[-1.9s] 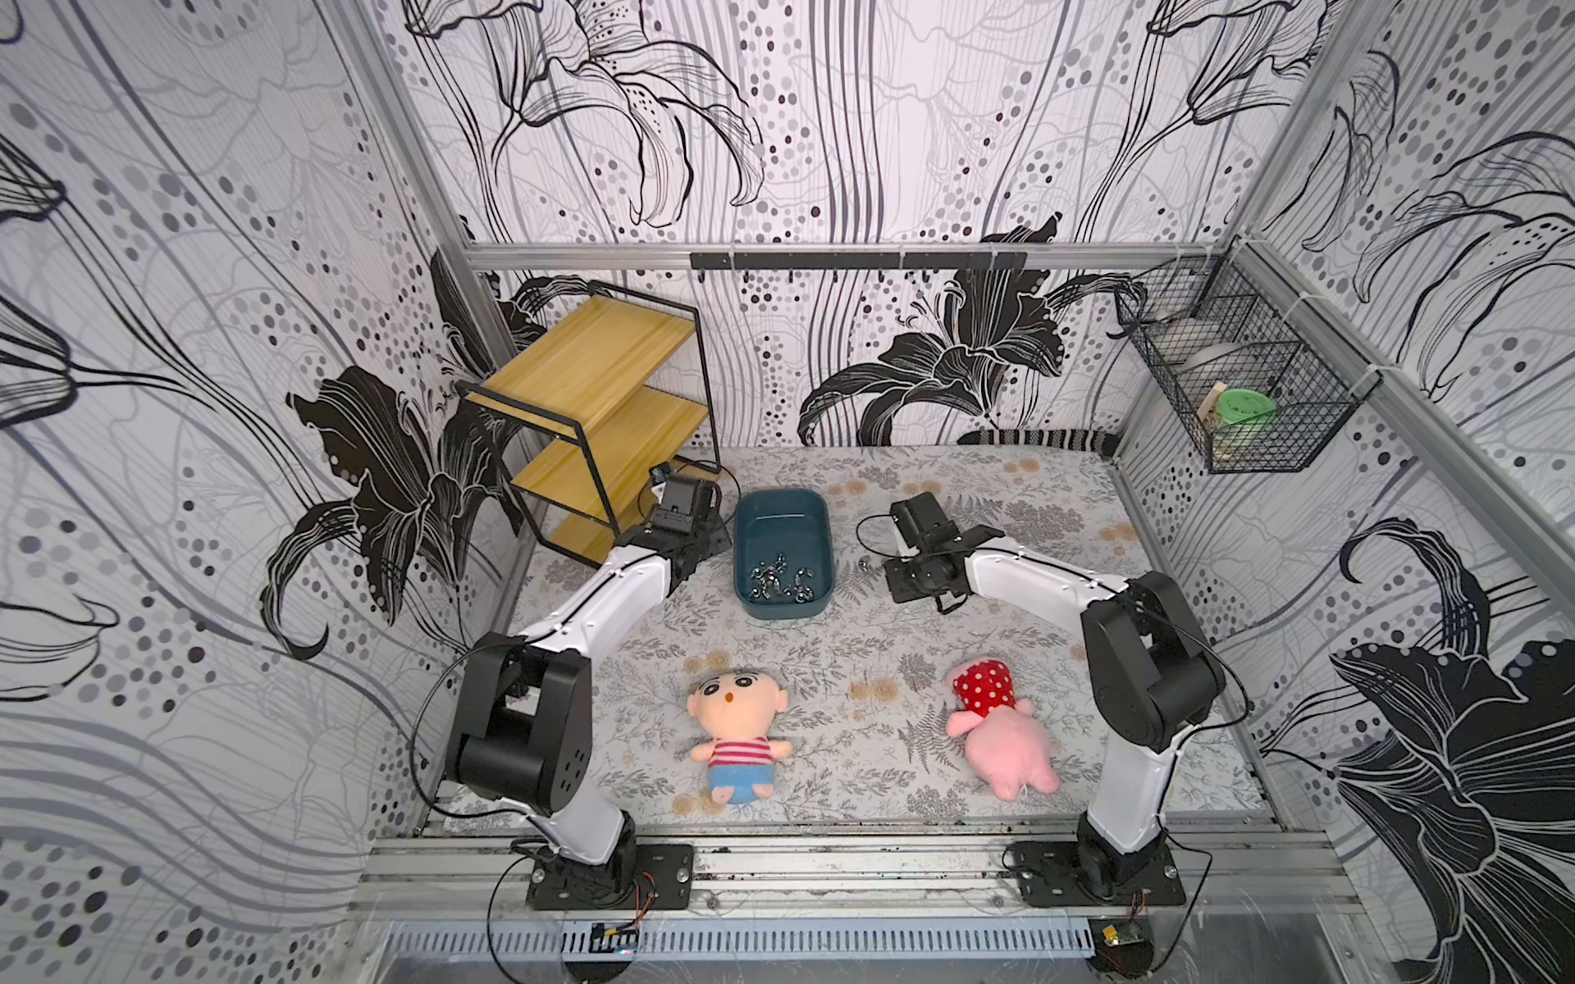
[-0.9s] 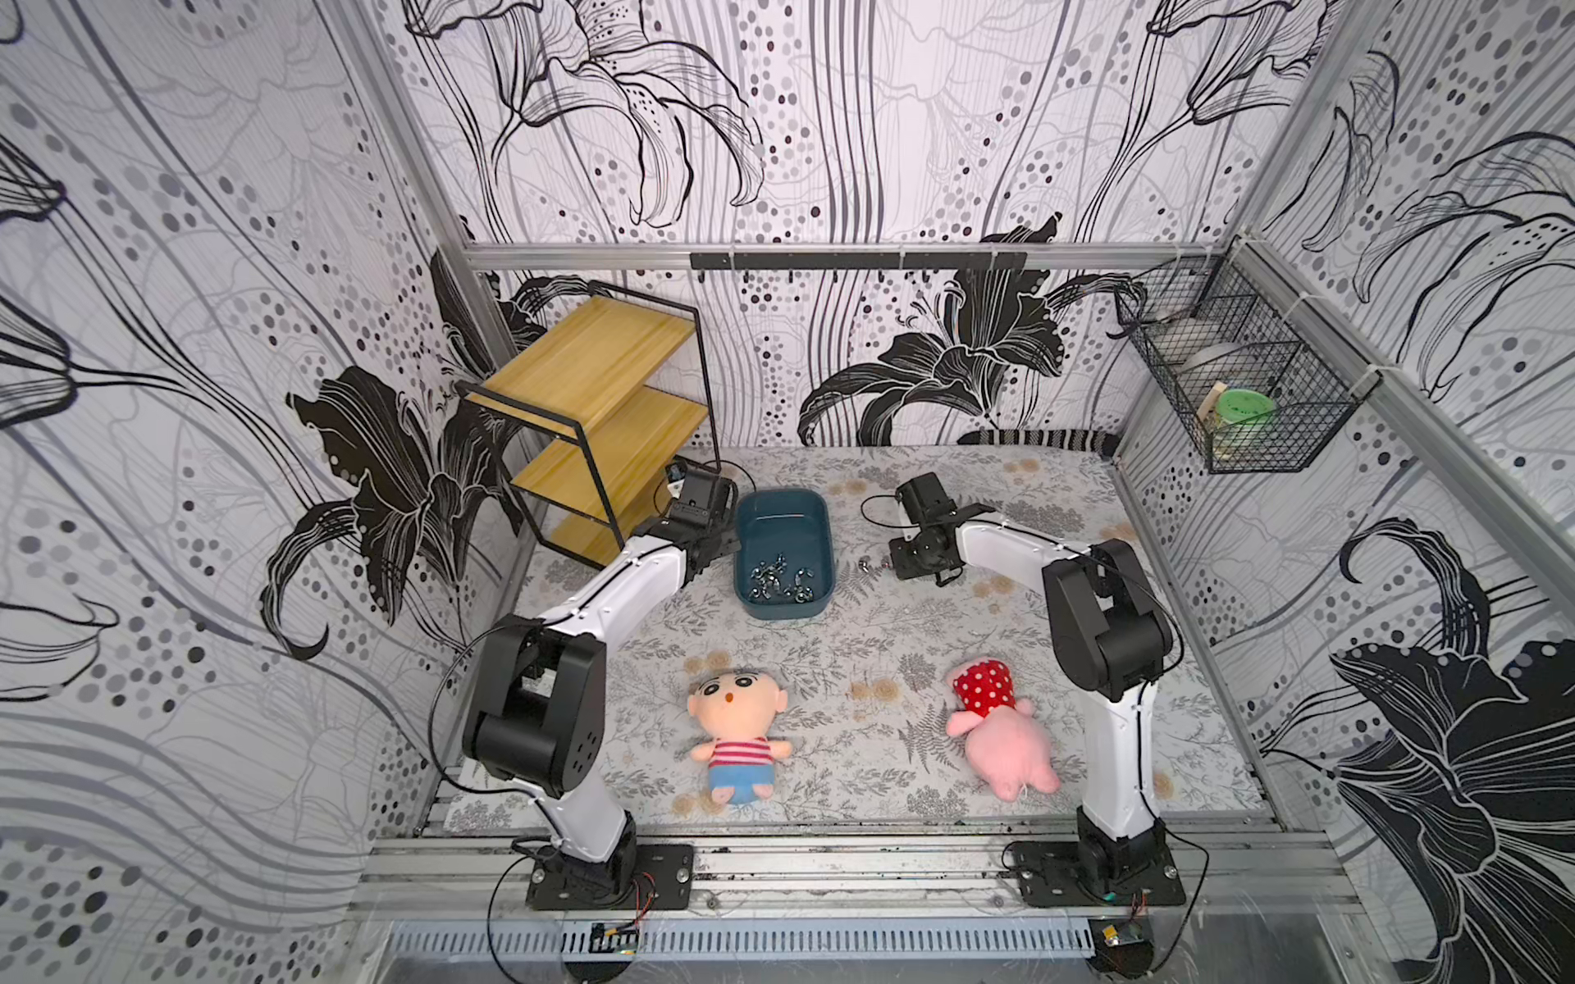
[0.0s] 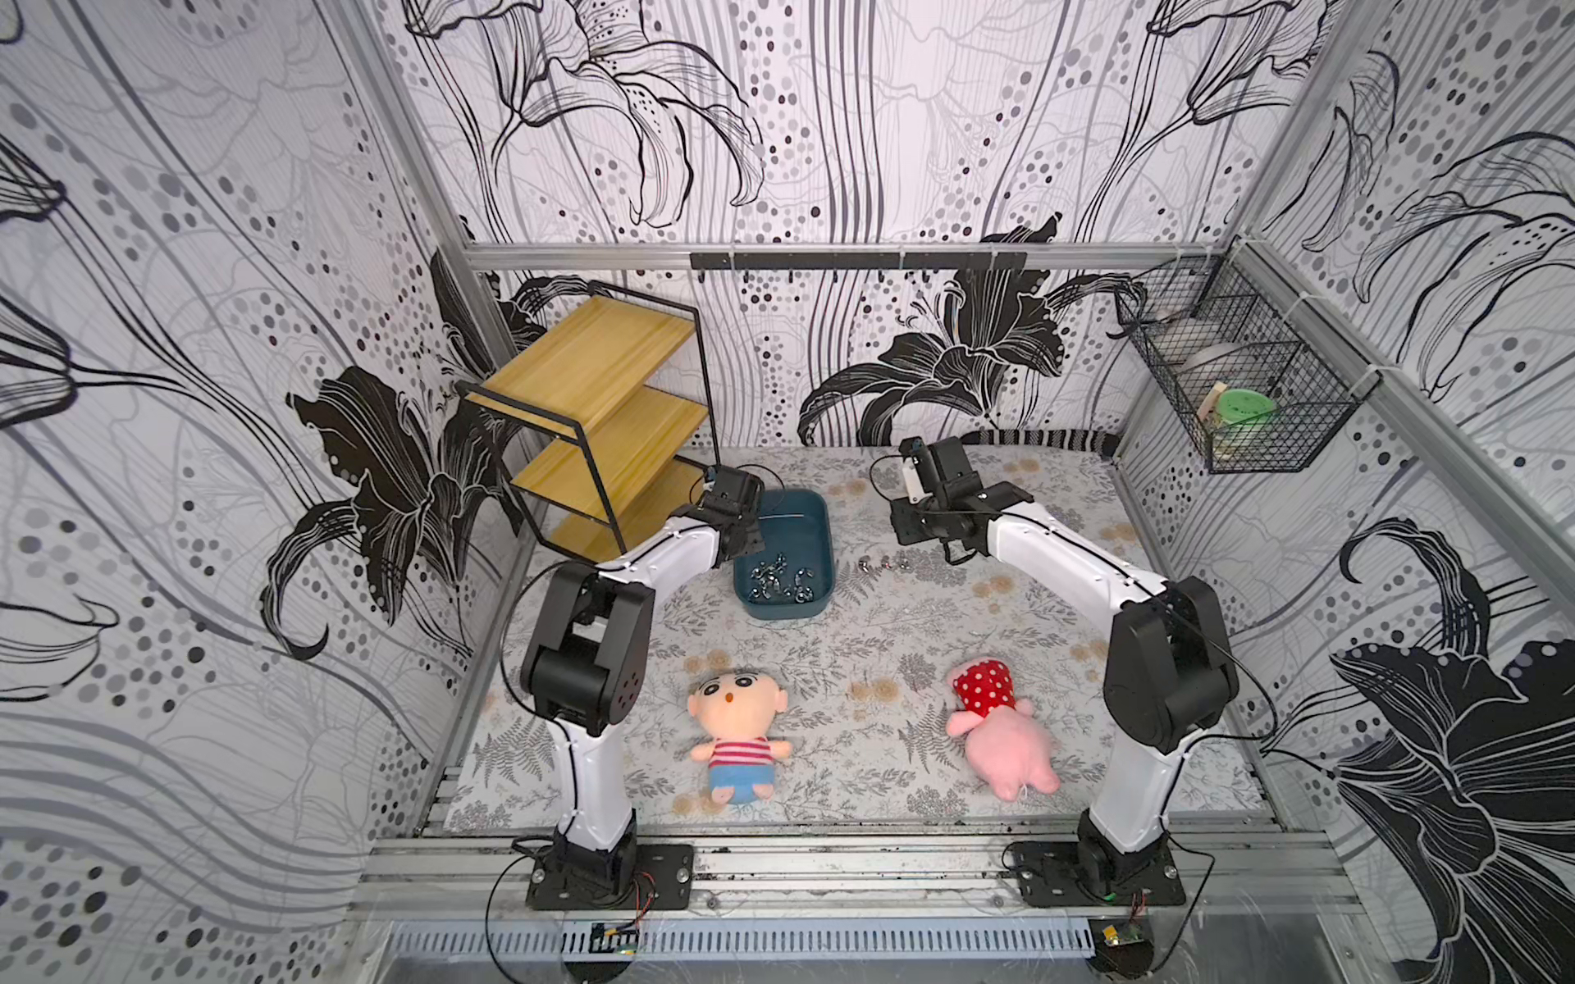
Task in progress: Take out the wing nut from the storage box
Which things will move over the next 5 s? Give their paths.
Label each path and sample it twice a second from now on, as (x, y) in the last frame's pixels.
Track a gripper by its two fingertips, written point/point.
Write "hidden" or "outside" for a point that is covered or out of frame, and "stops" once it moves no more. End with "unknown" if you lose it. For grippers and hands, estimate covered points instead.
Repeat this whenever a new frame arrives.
teal storage box: (783, 551) (785, 551) (792, 576) stops
metal wing nut: (802, 576) (805, 573) (809, 598) stops
metal wing nut: (778, 571) (780, 568) (782, 596) (783, 604) (783, 605) (783, 605) (783, 605) hidden hidden (783, 605) (783, 605)
left gripper: (743, 546)/(758, 541) (745, 553)/(758, 548) (750, 581)/(763, 576) (747, 593)/(761, 588) (728, 596)/(742, 589) (703, 597)/(718, 587) (682, 598)/(696, 585) stops
right gripper: (901, 541)/(896, 524) (859, 567)/(850, 547) (836, 577)/(828, 558) (817, 590)/(808, 572) (803, 596)/(794, 579) (791, 601)/(783, 584) (780, 605)/(772, 588) (778, 607)/(770, 590) (780, 605)/(773, 590) (777, 589)/(771, 574) (776, 586)/(771, 571)

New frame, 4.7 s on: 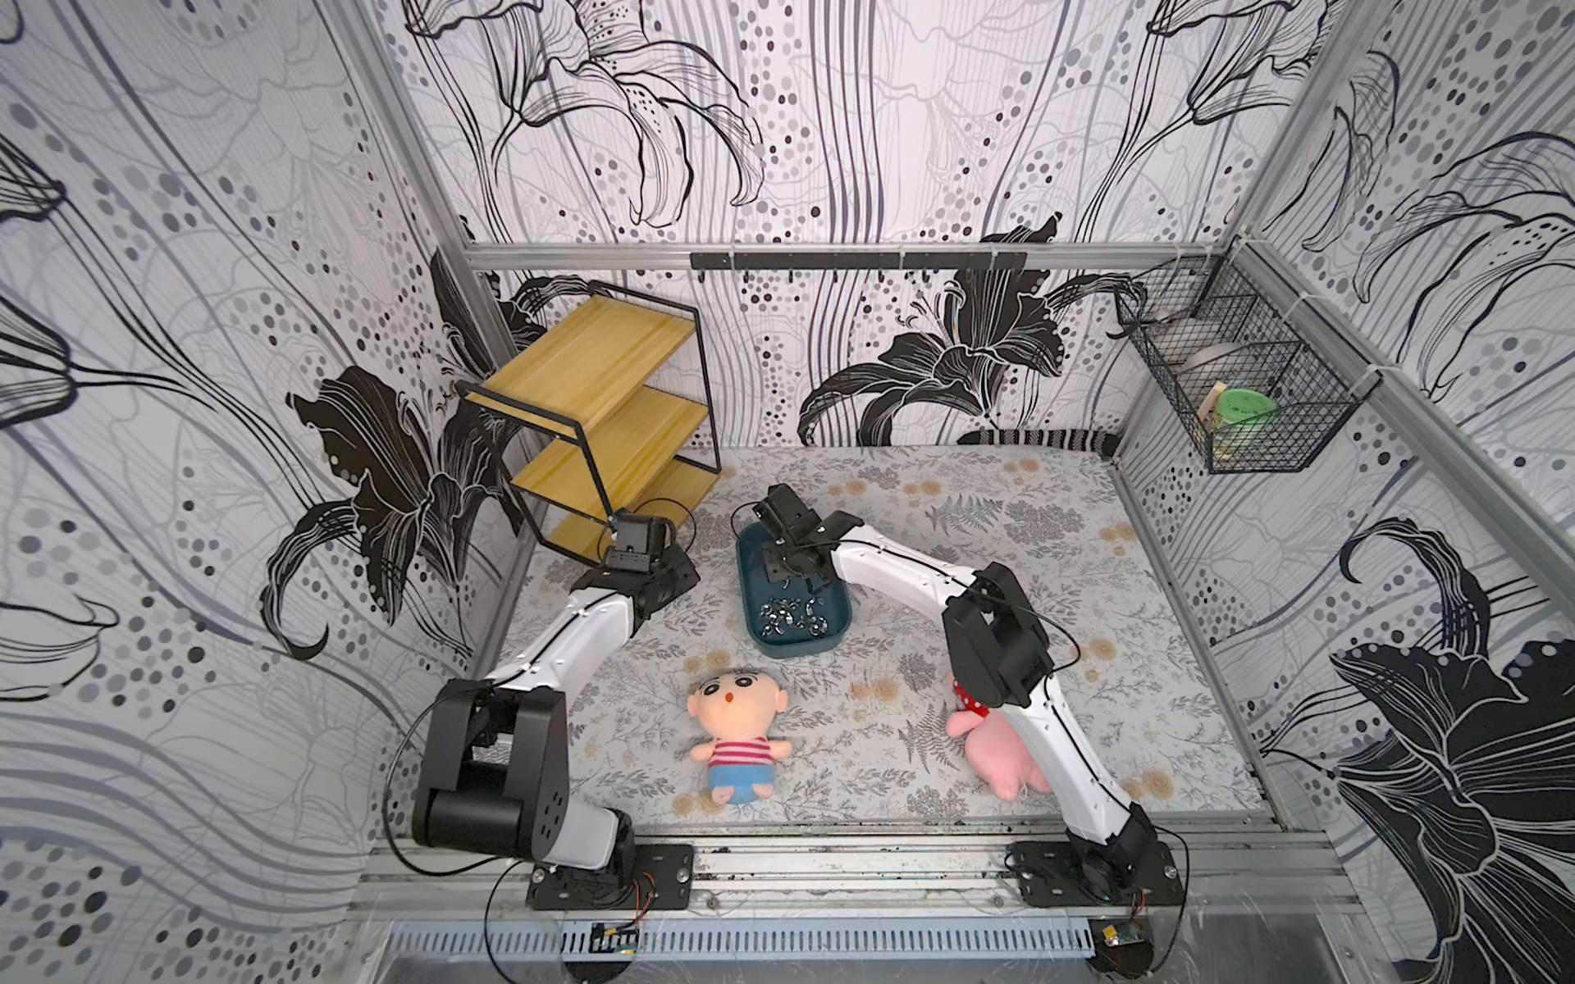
left gripper: (687, 590)/(701, 578) (687, 590)/(701, 578) (687, 590)/(701, 578) (700, 586)/(715, 574) (713, 583)/(728, 571) (719, 583)/(734, 571) (721, 582)/(736, 570) (721, 581)/(736, 568) (721, 581)/(736, 568) (716, 583)/(731, 571) (709, 585)/(723, 573)
right gripper: (775, 581)/(770, 566) (777, 589)/(772, 575) (778, 590)/(773, 576) (818, 568)/(813, 553) (870, 554)/(866, 540) (922, 573)/(919, 558) (917, 577)/(914, 562) (911, 571)/(909, 556) (884, 566)/(880, 549) (817, 590)/(810, 572) (803, 613)/(796, 596)

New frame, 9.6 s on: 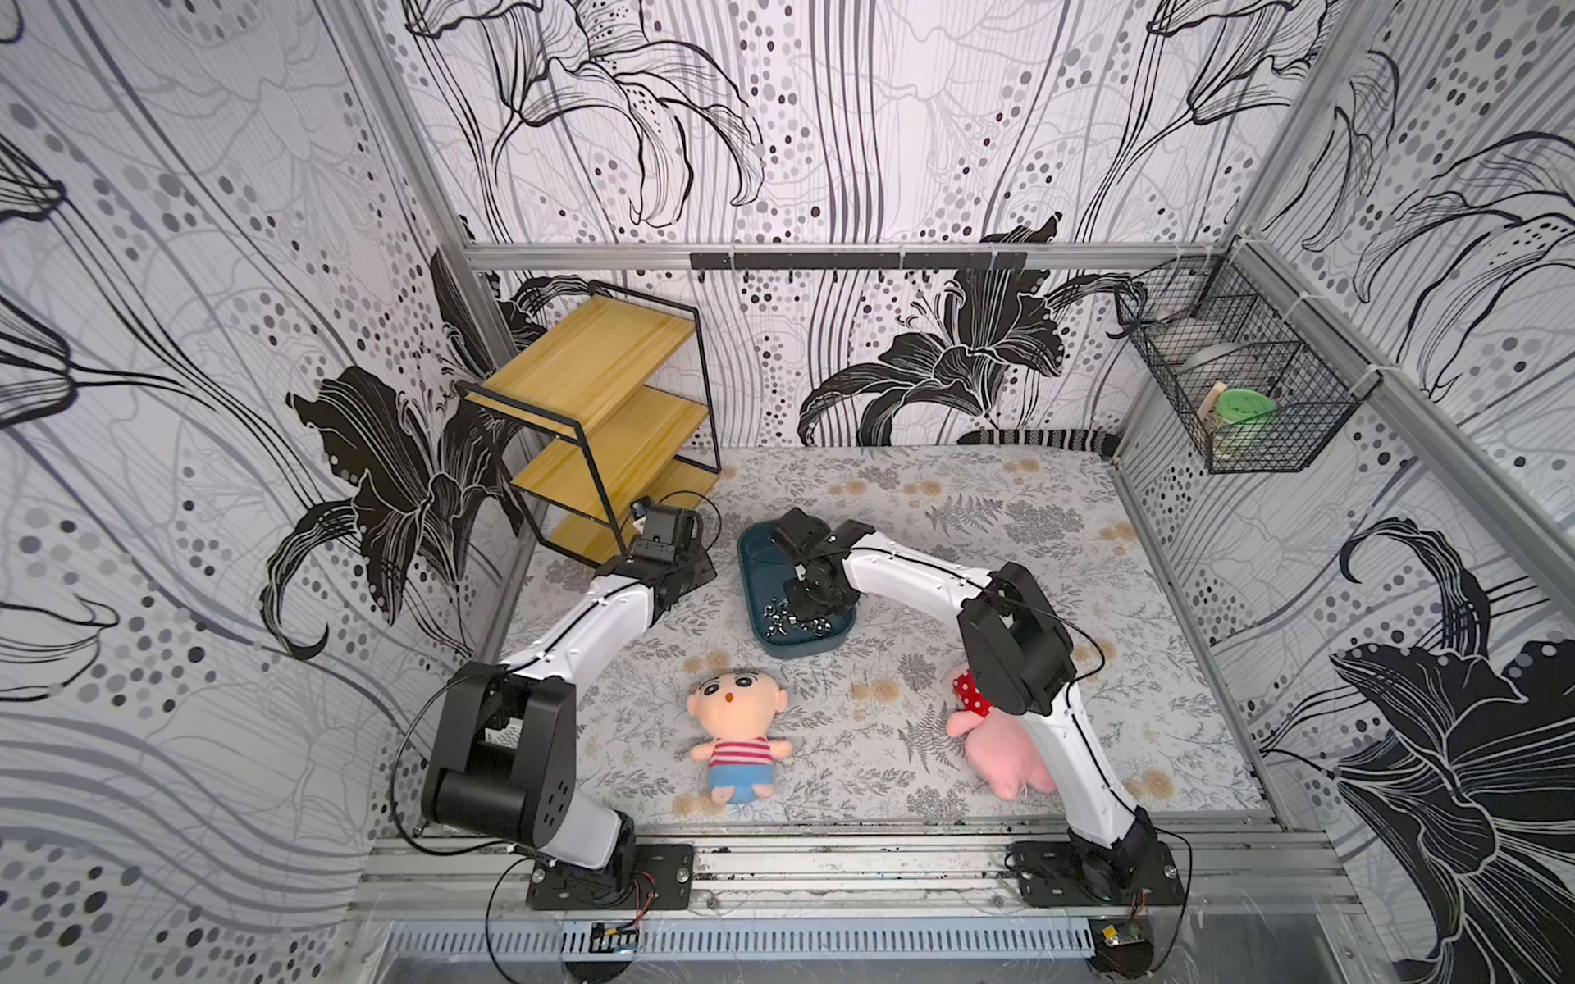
right gripper: (800, 615)/(795, 605) (800, 608)/(795, 598) (808, 601)/(804, 592) (834, 598)/(830, 588) (859, 594)/(857, 584) (864, 595)/(861, 584) (861, 595)/(858, 581) (861, 585)/(857, 569) (818, 569)/(811, 552) (789, 596)/(782, 579) (787, 605)/(780, 590)

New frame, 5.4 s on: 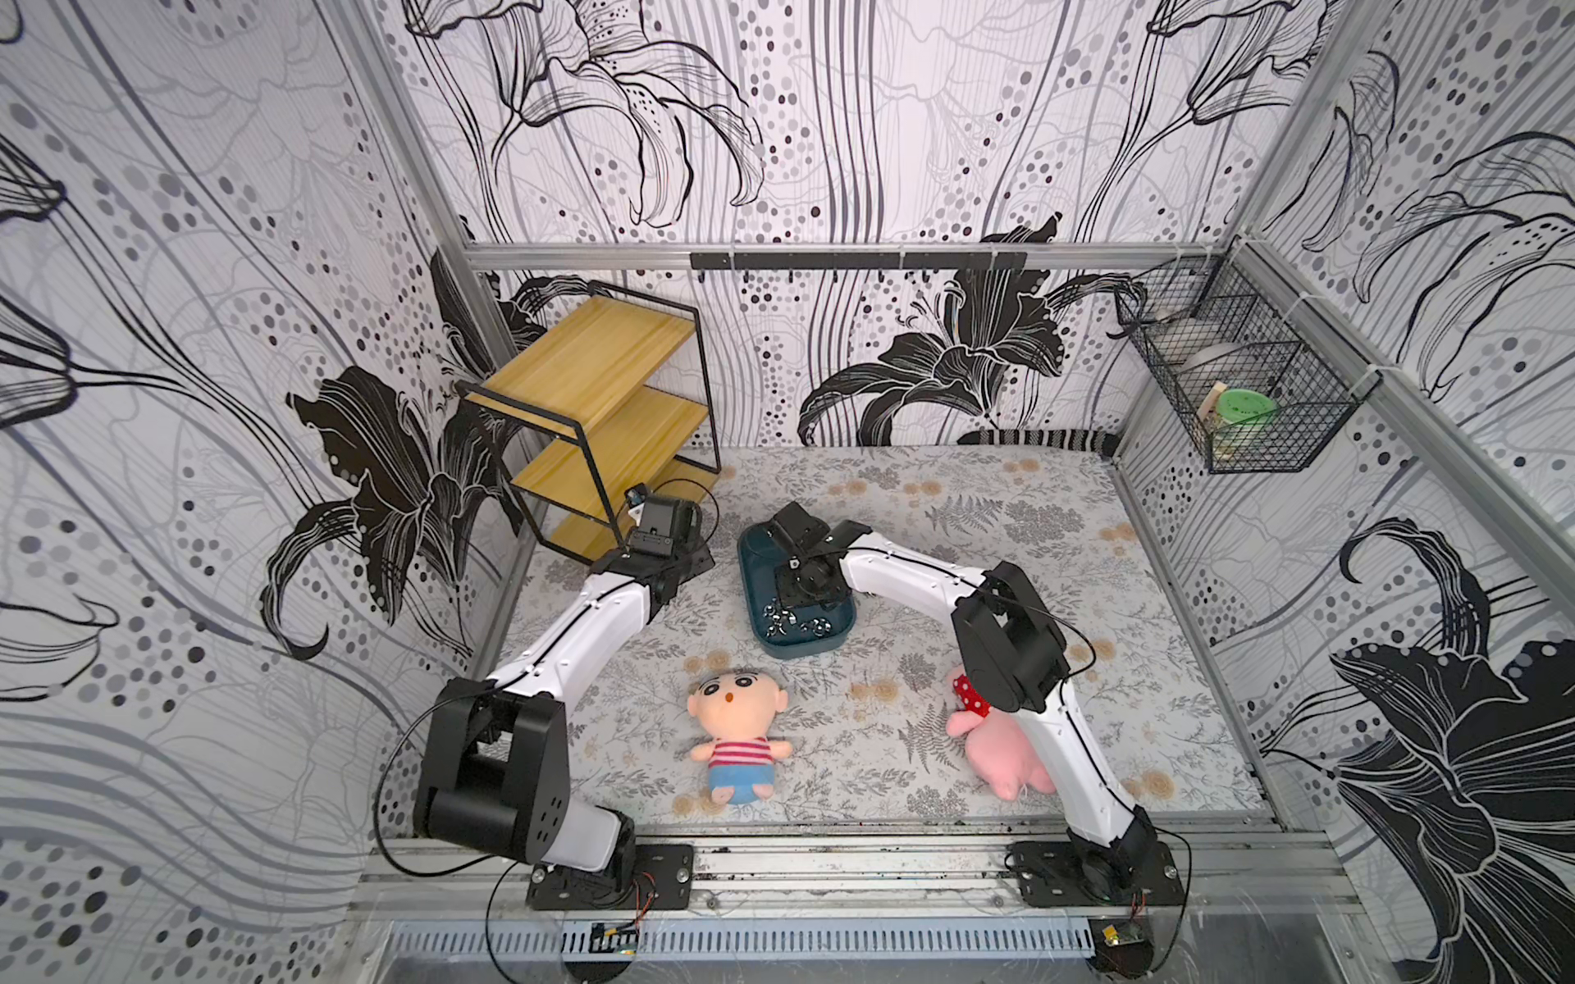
right gripper: (787, 608)/(783, 595) (787, 605)/(783, 595) (787, 598)/(783, 588) (790, 588)/(785, 579) (840, 576)/(836, 566) (879, 581)/(876, 571) (882, 593)/(879, 584) (879, 595)/(877, 582) (877, 584)/(873, 567) (830, 571)/(824, 553) (794, 585)/(787, 568)

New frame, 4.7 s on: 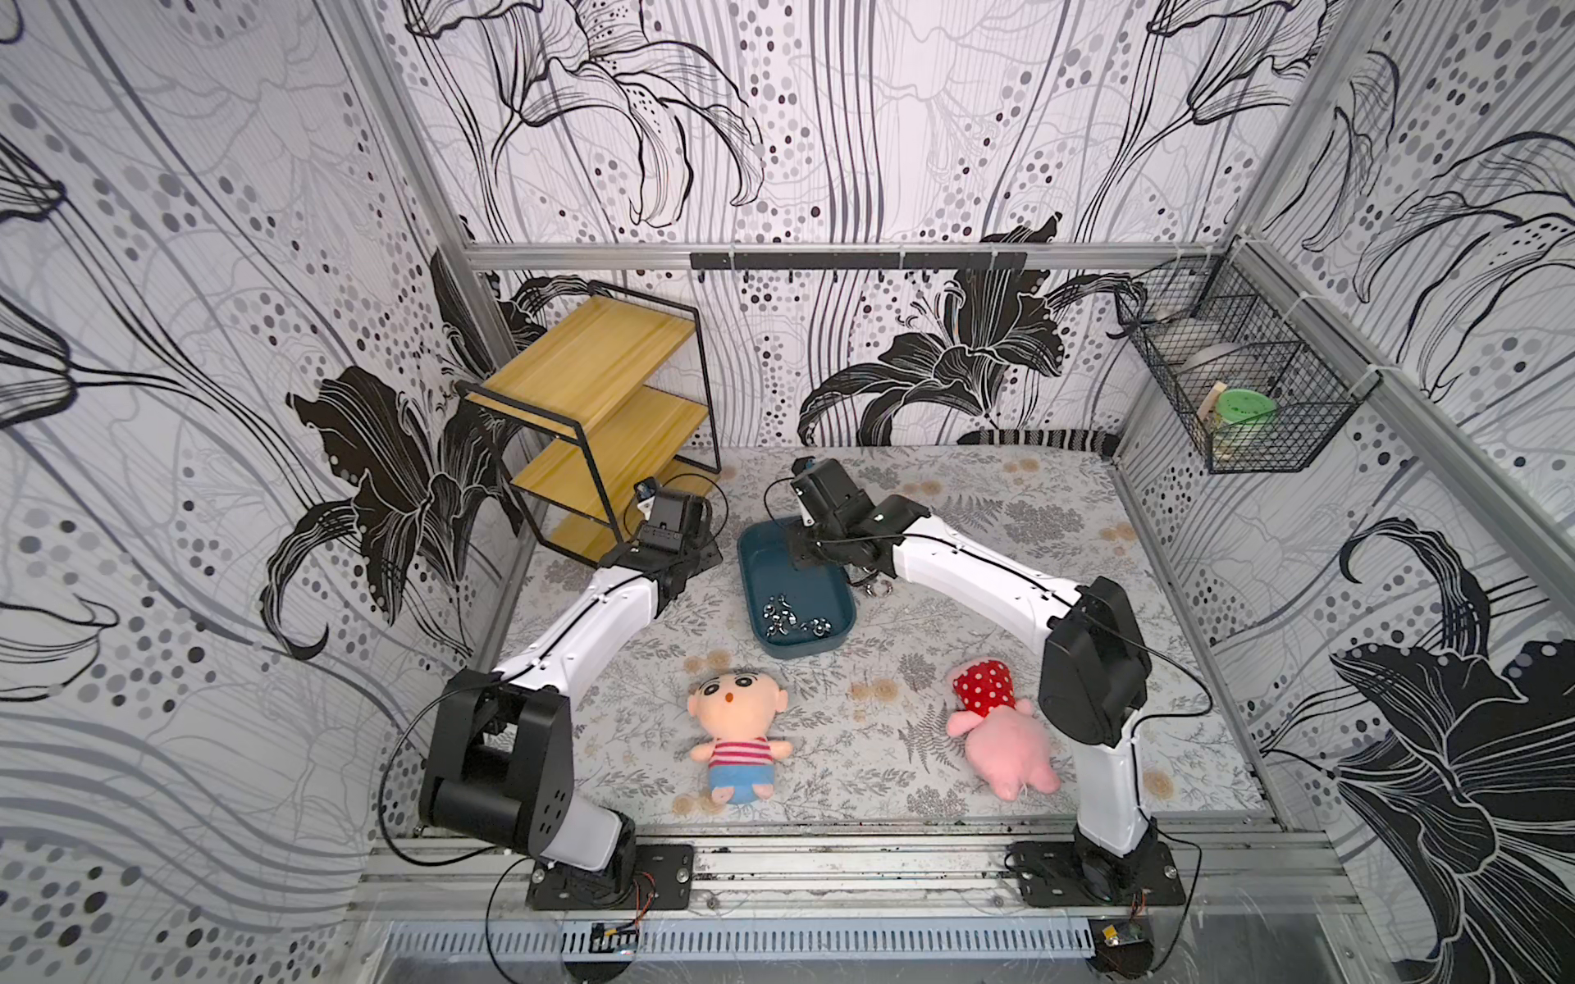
right gripper: (800, 566)/(792, 549) (790, 598)/(783, 581) (785, 606)/(778, 589) (784, 608)/(778, 595) (783, 605)/(778, 595) (785, 597)/(780, 587) (801, 580)/(797, 570) (868, 576)/(865, 567) (890, 582)/(888, 573) (891, 590)/(888, 581) (891, 595)/(888, 583)

